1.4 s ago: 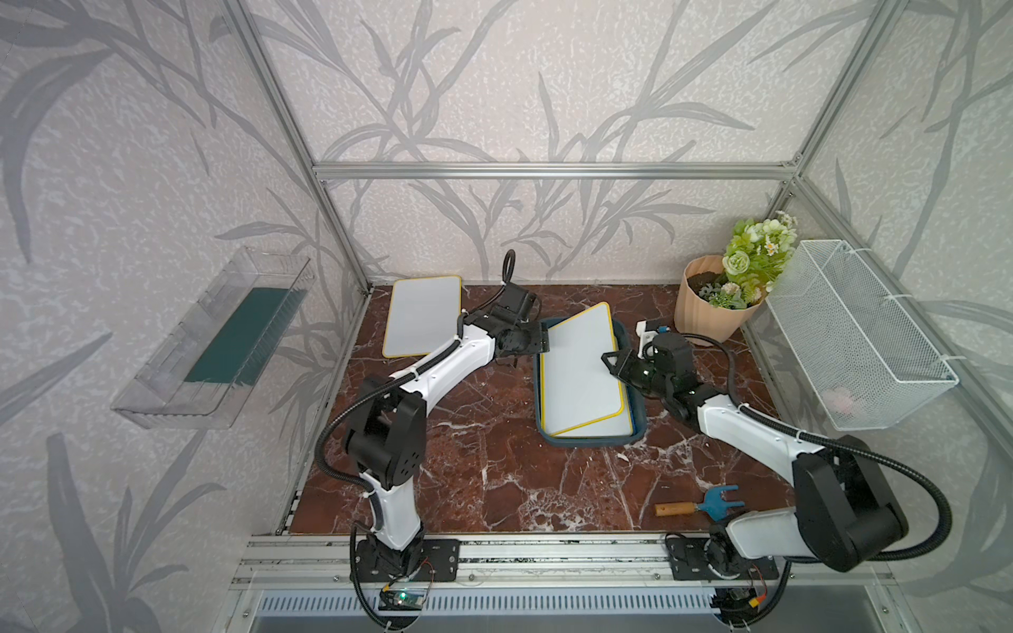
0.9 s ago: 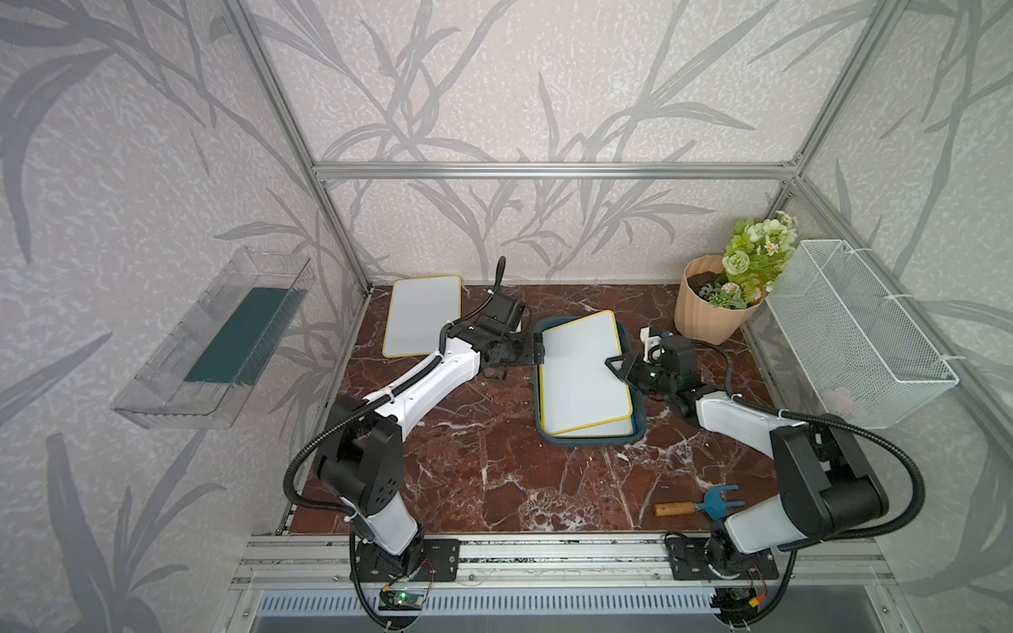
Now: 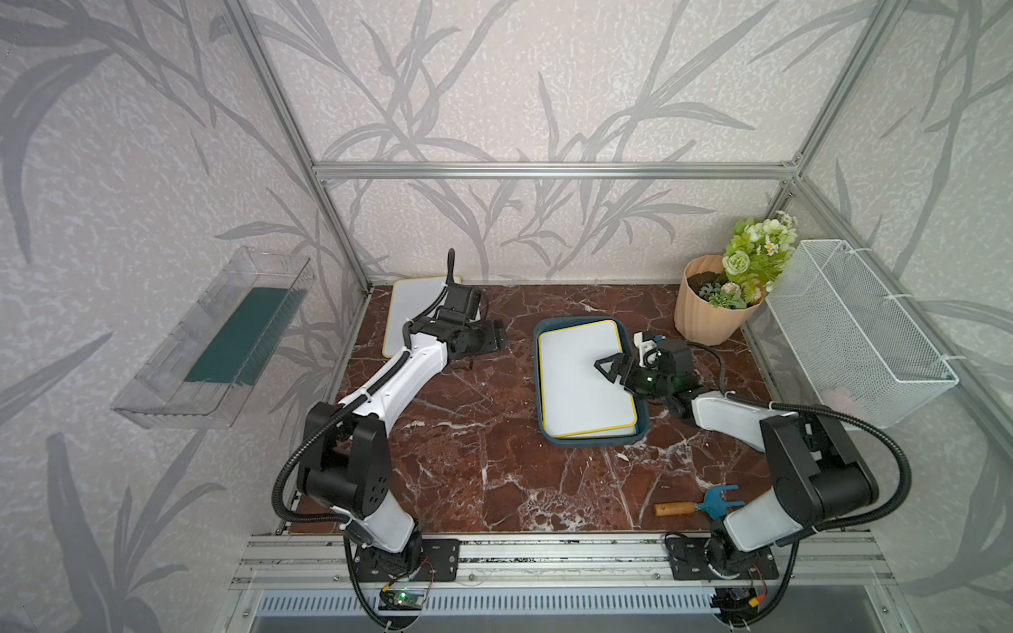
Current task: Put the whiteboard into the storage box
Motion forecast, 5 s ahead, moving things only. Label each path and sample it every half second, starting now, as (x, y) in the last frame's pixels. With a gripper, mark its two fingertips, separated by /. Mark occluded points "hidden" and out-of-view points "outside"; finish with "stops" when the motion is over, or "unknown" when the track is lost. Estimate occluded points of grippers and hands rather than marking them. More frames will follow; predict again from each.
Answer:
yellow-edged whiteboard 2: (423, 316) (423, 316) (423, 316) (423, 316) (423, 316) (423, 316) (425, 318) (432, 328) (447, 347) (468, 366) (478, 373)
robot's left gripper: (473, 344)/(504, 337) (451, 338)/(482, 328) (443, 353)/(475, 348) (446, 344)/(475, 343) (452, 340)/(479, 339) (455, 344)/(479, 338) (460, 351)/(482, 344) (466, 359)/(490, 352) (486, 385)/(510, 380) (513, 409)/(538, 405) (518, 413)/(544, 409)
robot's right gripper: (597, 364)/(615, 376) (602, 373)/(633, 379) (603, 376)/(639, 369) (601, 383)/(635, 373) (597, 383)/(631, 374) (597, 384)/(631, 375) (599, 382)/(633, 375) (604, 379)/(639, 374) stops

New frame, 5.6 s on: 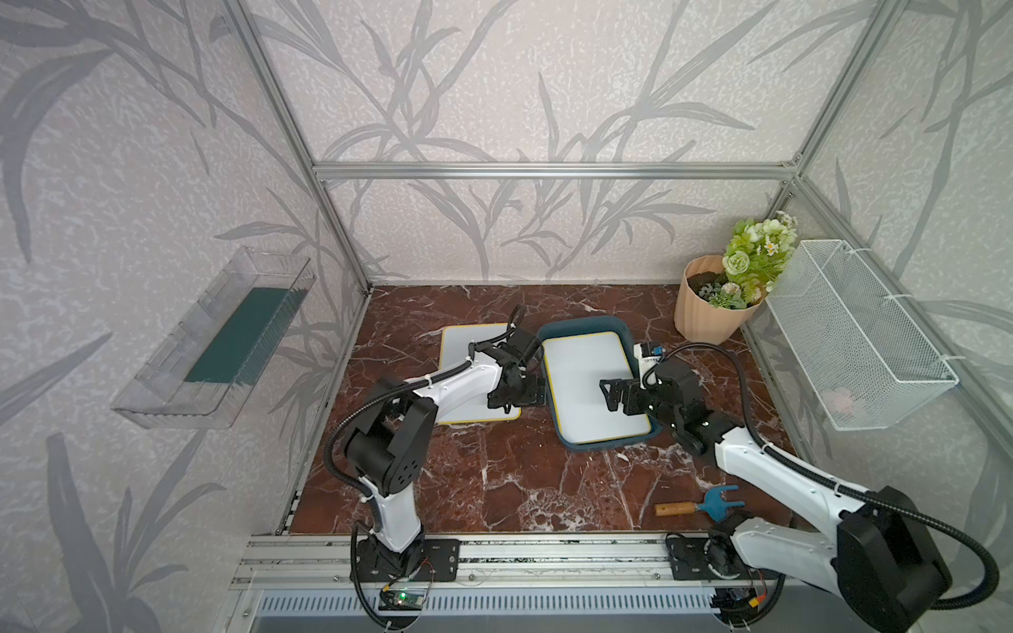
yellow-edged whiteboard 1: (595, 386) (595, 386) (595, 386) (597, 386) (607, 385) (617, 384) stops
yellow-edged whiteboard 2: (478, 373) (478, 373) (478, 373) (478, 373) (478, 373) (478, 373) (478, 373) (478, 373) (481, 373) (495, 380) (506, 399)
dark teal storage box: (598, 381) (598, 381) (598, 381) (600, 381) (611, 380) (621, 379) (630, 378) stops
robot's left gripper: (506, 402)/(539, 401) (461, 372)/(495, 368) (441, 370)/(475, 369) (423, 373)/(456, 368) (422, 373)/(454, 368) (422, 375)/(454, 368) (427, 379)/(456, 368) (434, 380)/(460, 368) (443, 380)/(468, 369) (455, 385)/(481, 376) (466, 414)/(493, 405)
robot's right gripper: (602, 383)/(636, 380) (568, 392)/(601, 382) (511, 386)/(548, 378) (492, 370)/(529, 373) (510, 361)/(547, 367) (536, 353)/(573, 361) (511, 361)/(547, 365) (498, 371)/(533, 376) (488, 369)/(521, 377) (500, 377)/(534, 384) (513, 401)/(548, 403)

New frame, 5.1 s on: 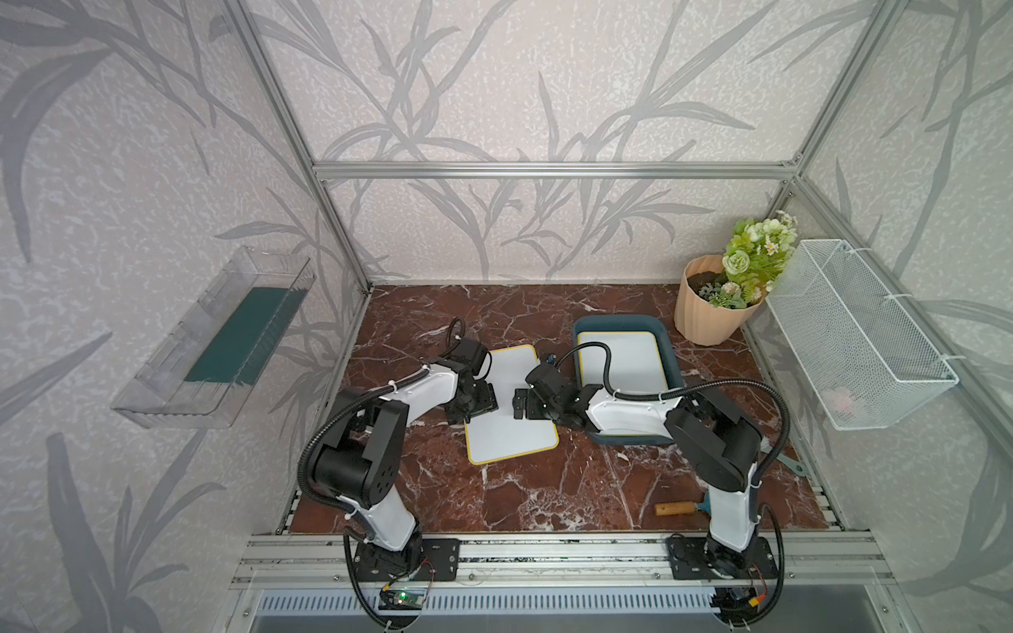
robot's left gripper: (465, 418)/(493, 409) (458, 418)/(490, 408) (456, 412)/(488, 402) (462, 406)/(491, 397) (467, 397)/(493, 384) (467, 397)/(489, 382) (471, 397)/(487, 382) (472, 407)/(486, 390) (480, 420)/(492, 401) (481, 420)/(492, 401) (477, 407)/(490, 387)
robot's right gripper: (513, 403)/(548, 405) (520, 416)/(556, 410) (523, 410)/(559, 401) (513, 402)/(548, 395) (509, 397)/(545, 395) (513, 387)/(546, 395) (517, 381)/(549, 392) (518, 380)/(550, 392) (508, 382)/(538, 395) stops

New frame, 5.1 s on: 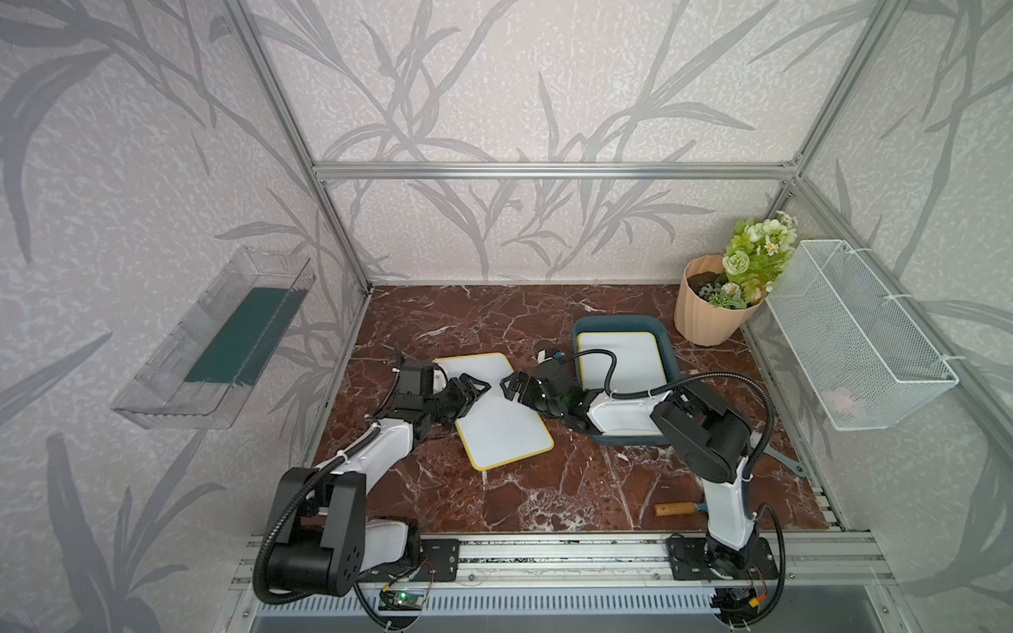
yellow-edged whiteboard 2: (492, 410) (491, 408) (489, 408) (491, 404) (492, 400) (492, 398) (490, 391) (489, 358) (526, 340) (587, 359) (619, 371)
robot's left gripper: (476, 406)/(490, 386) (471, 405)/(486, 385) (468, 404)/(483, 385) (470, 400)/(479, 388) (473, 392)/(476, 388) (473, 390)/(473, 389) (470, 387)/(471, 387) (469, 351)/(469, 350) (505, 332)/(506, 331) (567, 349)/(568, 348) (600, 361)/(600, 361)
robot's right gripper: (502, 386)/(530, 399) (500, 387)/(527, 400) (500, 386)/(526, 401) (500, 386)/(526, 401) (500, 386)/(526, 400) (500, 388)/(528, 400) (502, 397)/(536, 399) (530, 351)/(567, 344) (587, 354)/(625, 352) (604, 366)/(641, 366) (617, 368)/(653, 373)

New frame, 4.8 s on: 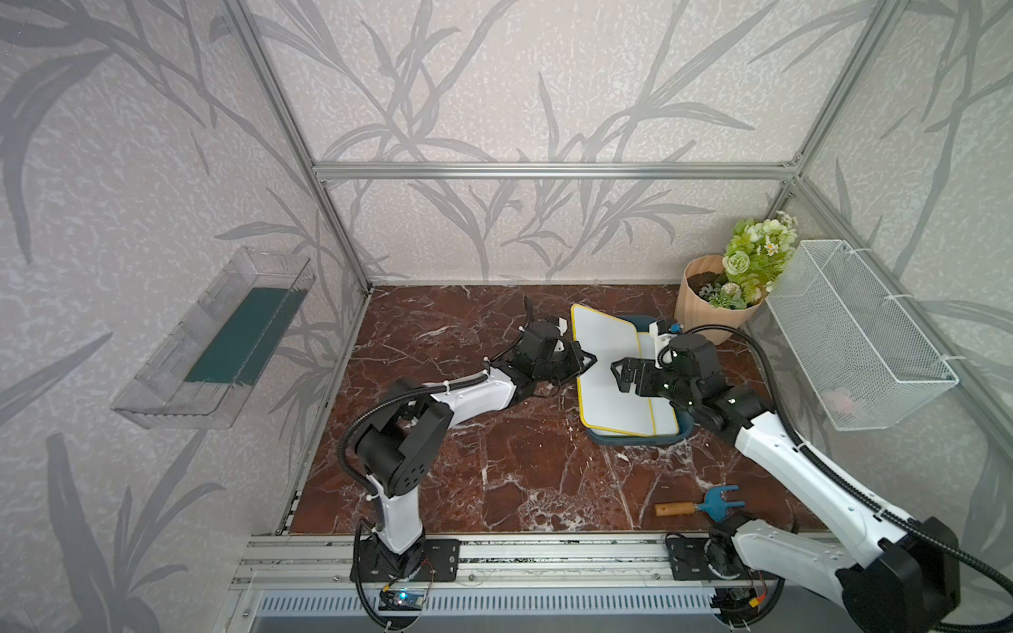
yellow-edged whiteboard 2: (613, 370) (628, 372) (630, 375) (628, 378) (628, 380) (628, 381) (617, 381) (599, 380) (581, 378) (563, 377) (556, 377)
dark teal storage box: (630, 378) (630, 378) (630, 378) (630, 378) (630, 378) (630, 378) (620, 378) (602, 376) (583, 375) (563, 374) (556, 373)
robot's left gripper: (592, 358)/(593, 358) (610, 362)/(611, 361) (610, 365)/(613, 363) (591, 366)/(605, 358) (580, 363)/(600, 357) (553, 356)/(583, 354) (512, 365)/(548, 361) (477, 361)/(512, 352) (461, 363)/(496, 352) (422, 330)/(465, 322) (387, 366)/(427, 356)
robot's right gripper: (613, 366)/(649, 369) (624, 373)/(659, 380) (629, 368)/(665, 377) (630, 365)/(665, 373) (633, 367)/(670, 376) (647, 359)/(685, 370) (641, 360)/(677, 372) (606, 354)/(637, 369) (579, 354)/(611, 364) (638, 342)/(680, 343) (664, 363)/(706, 368)

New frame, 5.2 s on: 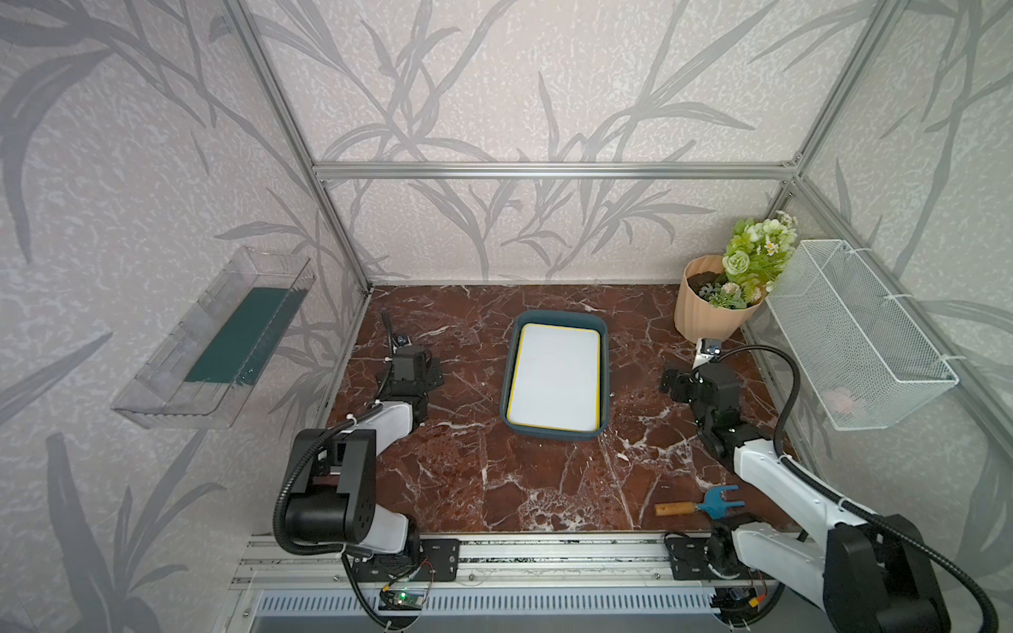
robot's right gripper: (668, 364)/(710, 370) (665, 374)/(706, 376) (653, 377)/(692, 375) (652, 370)/(690, 367) (651, 371)/(689, 368) (651, 372)/(689, 369) (656, 364)/(695, 363) (655, 368)/(694, 367) (655, 369)/(693, 368) (655, 370)/(693, 368) (645, 375)/(681, 368)

